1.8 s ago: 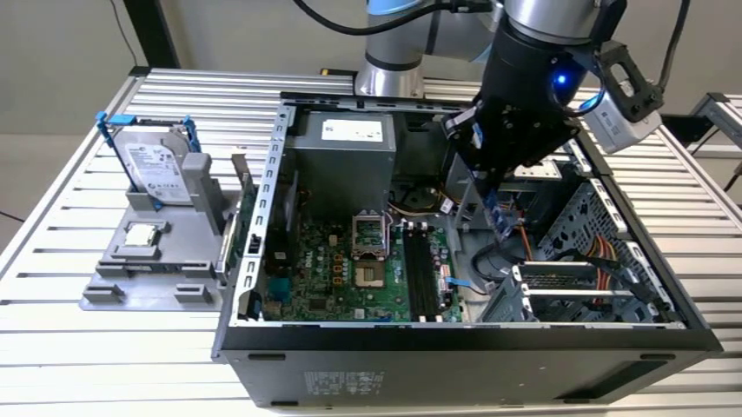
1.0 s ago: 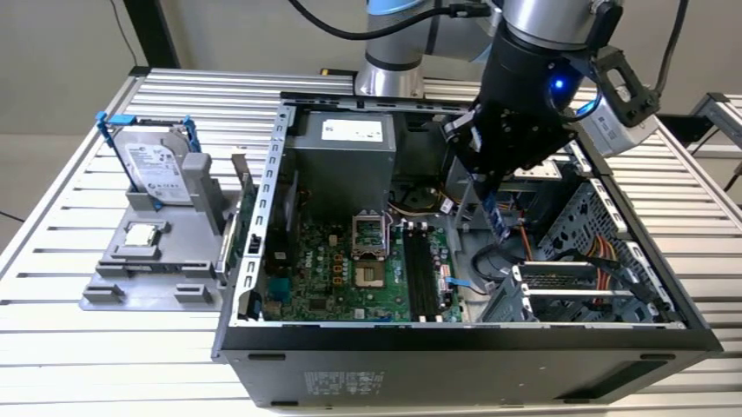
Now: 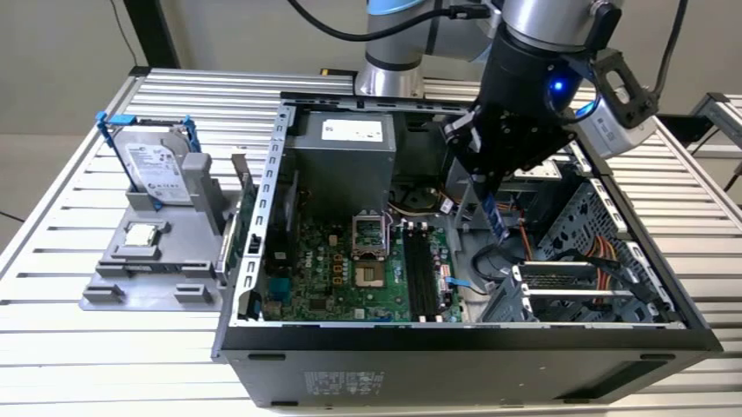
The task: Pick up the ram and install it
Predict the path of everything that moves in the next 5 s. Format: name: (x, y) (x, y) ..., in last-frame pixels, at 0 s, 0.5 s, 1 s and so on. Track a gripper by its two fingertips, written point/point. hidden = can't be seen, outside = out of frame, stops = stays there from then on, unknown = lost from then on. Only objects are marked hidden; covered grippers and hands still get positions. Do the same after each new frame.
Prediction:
blue RAM stick: (486, 208) (485, 210) (484, 211) (484, 213) (483, 214) (482, 216) (481, 218) (481, 220) stops
gripper: (484, 193)/(484, 193) (483, 195)/(483, 195) (482, 197)/(482, 197) (482, 198)/(482, 198) (481, 200)/(481, 200) (480, 202)/(480, 202) (480, 204)/(480, 204) (479, 206)/(479, 206) (478, 208)/(478, 208) stops

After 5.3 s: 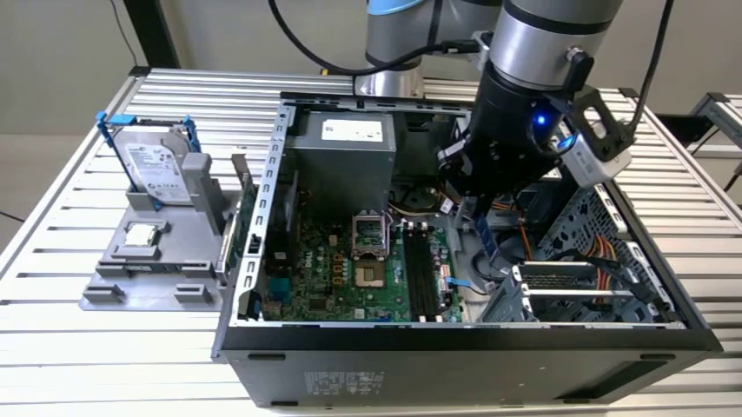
blue RAM stick: (478, 226) (477, 227) (477, 229) (476, 230) (475, 231) (474, 232) (472, 232) (470, 234) (468, 236) (465, 238) (463, 241)
gripper: (476, 213)/(476, 213) (476, 214)/(476, 214) (475, 216)/(475, 216) (474, 217)/(474, 217) (474, 218)/(474, 218) (472, 217)/(472, 217) (471, 218)/(471, 218) (470, 220)/(470, 220) (468, 223)/(468, 223) (466, 225)/(466, 225) (463, 228)/(463, 228)

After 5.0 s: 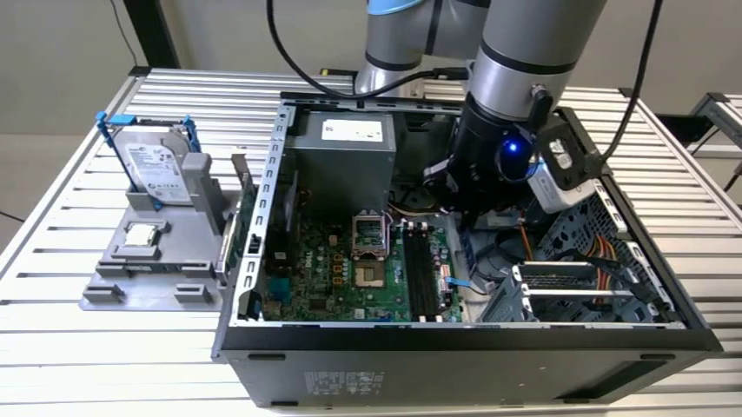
blue RAM stick: (463, 241) (461, 242) (459, 243) (458, 244) (456, 245) (454, 248) (453, 251) (451, 253) (449, 254) stops
gripper: (463, 228)/(463, 228) (461, 229)/(461, 229) (460, 229)/(460, 229) (459, 230)/(459, 230) (457, 233)/(457, 233) (455, 236)/(455, 236) (454, 238)/(454, 238) (452, 240)/(452, 240) (450, 242)/(450, 242) stops

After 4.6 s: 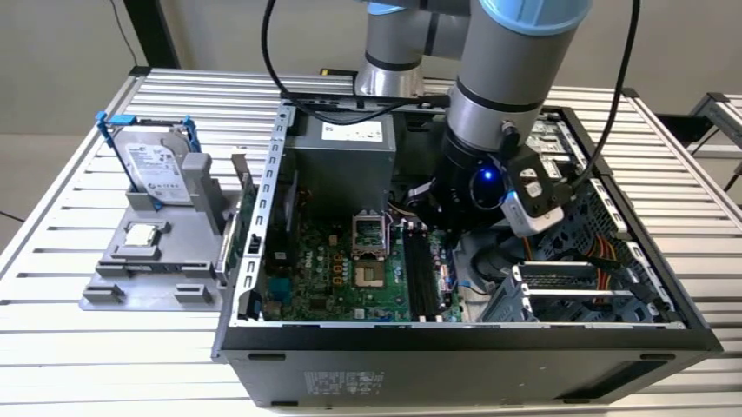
blue RAM stick: (448, 256) (446, 259) (444, 261) (442, 263) (442, 265) (441, 267) stops
gripper: (448, 244)/(448, 244) (446, 247)/(446, 247) (444, 249)/(444, 249) (442, 251)/(442, 251) (441, 254)/(441, 254) (440, 257)/(440, 257) (439, 259)/(439, 259) stops

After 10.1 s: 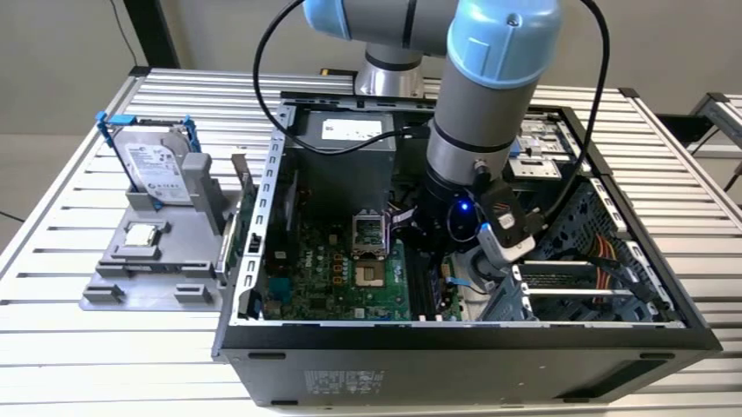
gripper: (433, 264)/(433, 264) (433, 264)/(433, 264) (433, 264)/(433, 264) (466, 259)/(403, 259) (466, 258)/(403, 258) (468, 254)/(404, 254) (471, 248)/(405, 248) (473, 245)/(406, 244) (438, 251)/(438, 251) stops

